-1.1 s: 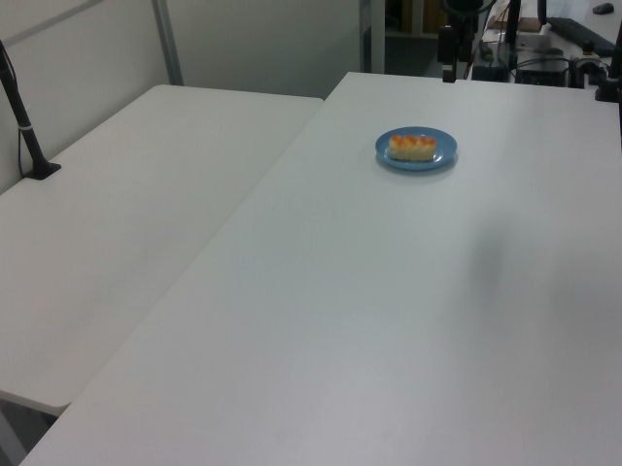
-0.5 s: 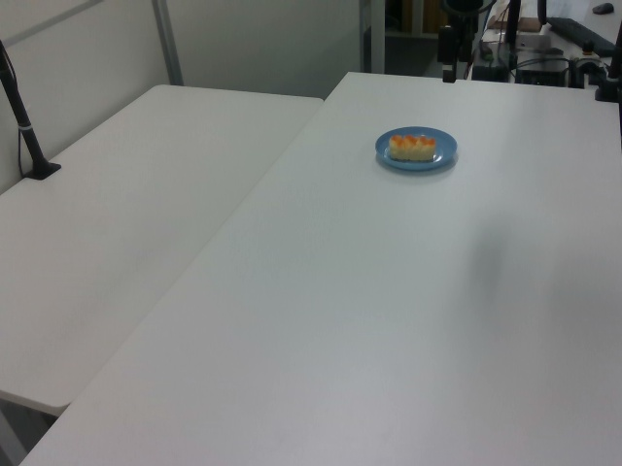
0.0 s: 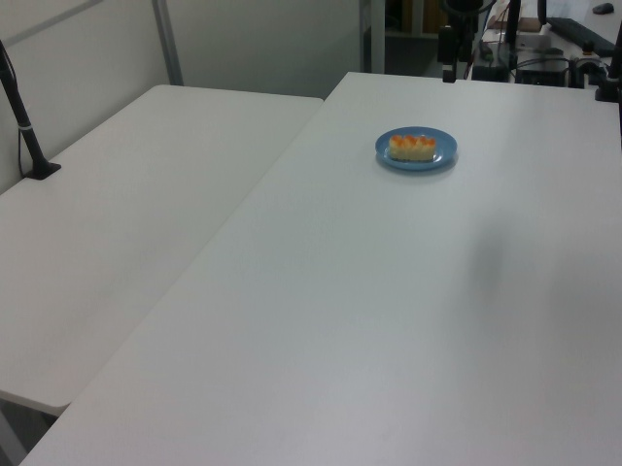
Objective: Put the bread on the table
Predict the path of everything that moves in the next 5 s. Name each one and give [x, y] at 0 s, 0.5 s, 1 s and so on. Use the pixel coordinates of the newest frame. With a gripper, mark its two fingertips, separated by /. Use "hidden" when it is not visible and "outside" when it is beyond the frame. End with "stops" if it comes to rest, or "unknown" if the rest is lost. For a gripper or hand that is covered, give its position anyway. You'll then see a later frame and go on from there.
golden bread loaf: [412, 149] [412, 149] [412, 149] [412, 149] [412, 149] [412, 149] [412, 148] [409, 137] [392, 140] [371, 176] [368, 201]
gripper: [464, 62]/[450, 82] [464, 63]/[450, 82] [463, 63]/[452, 83] [447, 74]/[439, 93] [432, 108]/[421, 126] [426, 133]/[415, 153] [421, 144]/[412, 160] [414, 140]/[409, 149] [403, 128]/[397, 138] [376, 181]/[369, 194] [377, 192]/[365, 213]

